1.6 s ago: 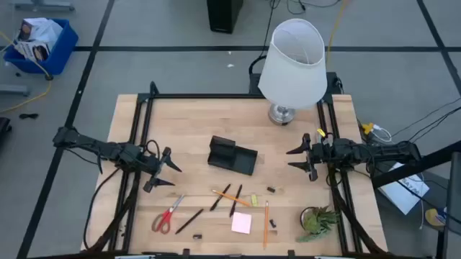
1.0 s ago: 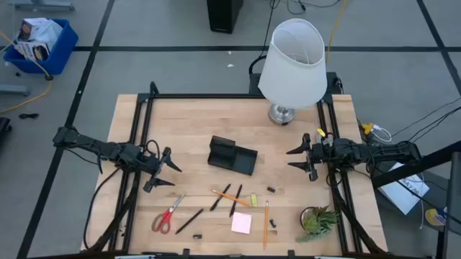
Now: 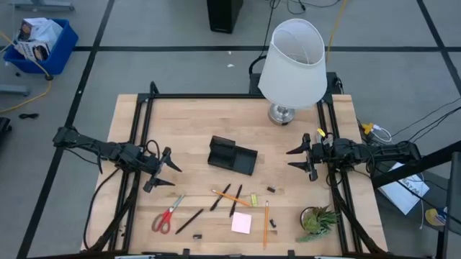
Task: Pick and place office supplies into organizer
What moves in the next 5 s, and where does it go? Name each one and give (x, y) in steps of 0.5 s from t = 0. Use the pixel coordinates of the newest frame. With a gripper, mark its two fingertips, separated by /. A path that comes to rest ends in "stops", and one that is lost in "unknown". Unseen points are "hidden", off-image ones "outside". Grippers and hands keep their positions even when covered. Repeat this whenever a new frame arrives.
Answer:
small black binder clip: (271, 189) (271, 189) (271, 189) (271, 189) (271, 189) (271, 189) (271, 189) (271, 189) (271, 189) (272, 189) (255, 189)
robot's right gripper: (287, 165)/(285, 156) (287, 165)/(285, 156) (288, 161)/(286, 153) (290, 169)/(286, 162) (284, 179)/(282, 171) (269, 196)/(271, 186) (261, 193)/(265, 184) (269, 188)/(273, 181) (268, 189)/(272, 183) (270, 187)/(270, 186) (256, 187)/(256, 187)

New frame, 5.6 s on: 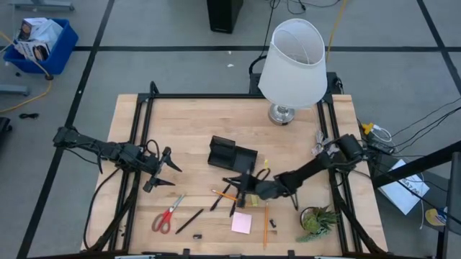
small black binder clip: (225, 180) (224, 168) (224, 162) stops
robot's left gripper: (182, 172)/(175, 185) (182, 172)/(175, 185) (182, 172)/(175, 185) (182, 172)/(175, 185) (181, 172)/(175, 185) (180, 170)/(172, 182) (180, 175)/(172, 185) (184, 184)/(179, 198) (190, 208)/(187, 224) (189, 223)/(185, 238) (195, 230)/(192, 245)
robot's right gripper: (224, 178)/(224, 178) (217, 162)/(217, 162) (218, 160)/(218, 159) (220, 159)/(221, 155) (220, 179)/(221, 175) (223, 204)/(223, 199) (226, 208)/(226, 205) (227, 210)/(227, 207) (226, 212)/(226, 208) (224, 207)/(224, 203) (224, 207)/(224, 203)

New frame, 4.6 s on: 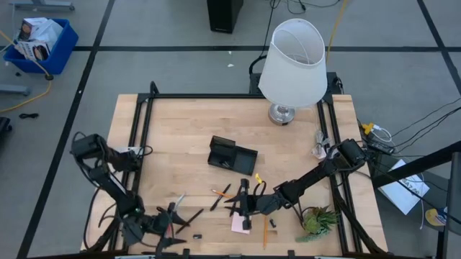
small black binder clip: (197, 237) (197, 237) (197, 237) (198, 236) (199, 233) (203, 219) (209, 198) (215, 177) (220, 158) stops
robot's left gripper: (190, 228)/(186, 243) (195, 230)/(193, 245) (197, 226)/(196, 240) (197, 228)/(196, 239) (198, 231)/(198, 232) (204, 224)/(204, 224) (214, 202)/(214, 202) (215, 169)/(215, 170) (216, 151)/(217, 152) (215, 152)/(216, 153) (216, 163)/(217, 165)
robot's right gripper: (224, 207)/(224, 203) (224, 207)/(224, 203) (224, 207)/(224, 203) (224, 206)/(224, 202) (224, 206)/(224, 202) (224, 206)/(224, 202) (224, 202)/(224, 198) (225, 202)/(225, 198) (224, 202)/(225, 198) (225, 202)/(225, 198) (230, 199)/(231, 194)

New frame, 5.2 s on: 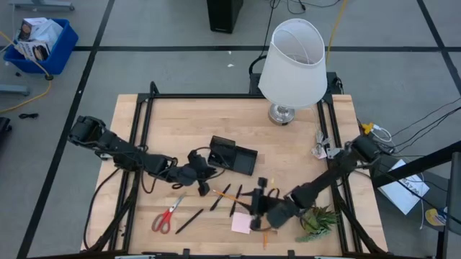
small black binder clip: hidden (272, 223) (272, 223) (272, 223) (273, 223) (270, 221) (251, 206) (232, 183) (221, 166) (221, 162) (222, 162)
robot's left gripper: (216, 170)/(217, 172) (221, 174)/(222, 179) (222, 173)/(223, 178) (222, 173)/(223, 178) (222, 173)/(223, 178) (222, 174)/(223, 179) (222, 176)/(222, 181) (212, 178)/(212, 184) (198, 170)/(197, 175) stops
robot's right gripper: (239, 203)/(240, 196) (265, 220)/(267, 211) (270, 225)/(273, 217) (271, 226)/(274, 218) (272, 223)/(273, 221) (271, 221)/(271, 221) (250, 206)/(251, 205) (232, 181)/(232, 181) (224, 162)/(224, 161) (222, 159)/(222, 159) (223, 158)/(223, 155)

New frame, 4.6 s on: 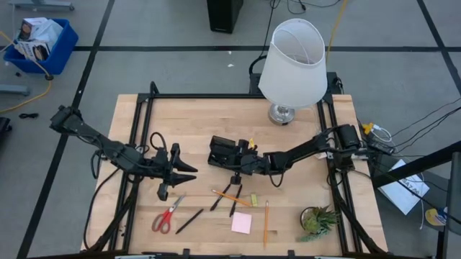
robot's right gripper: (223, 158)/(223, 157) (223, 159)/(224, 154) (217, 177)/(218, 171) (217, 188)/(217, 181) (217, 192)/(217, 185) stops

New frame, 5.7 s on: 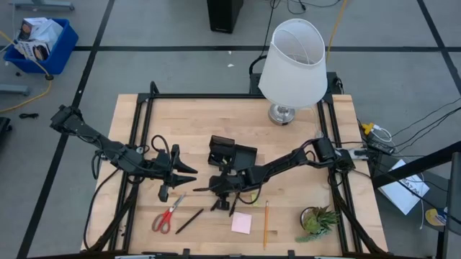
robot's left gripper: (198, 172)/(197, 178) (193, 179)/(191, 185) (180, 186)/(177, 193) (180, 187)/(177, 194) (181, 184)/(179, 190) (183, 181)/(181, 188) stops
robot's right gripper: (211, 189)/(211, 189) (208, 171)/(208, 170) (196, 146)/(196, 145) (199, 128)/(200, 127) (205, 130)/(207, 127) (203, 144)/(205, 135) (203, 142)/(206, 134) (202, 149)/(205, 138) (200, 150)/(202, 140) (200, 146)/(202, 137) (199, 141)/(199, 140)

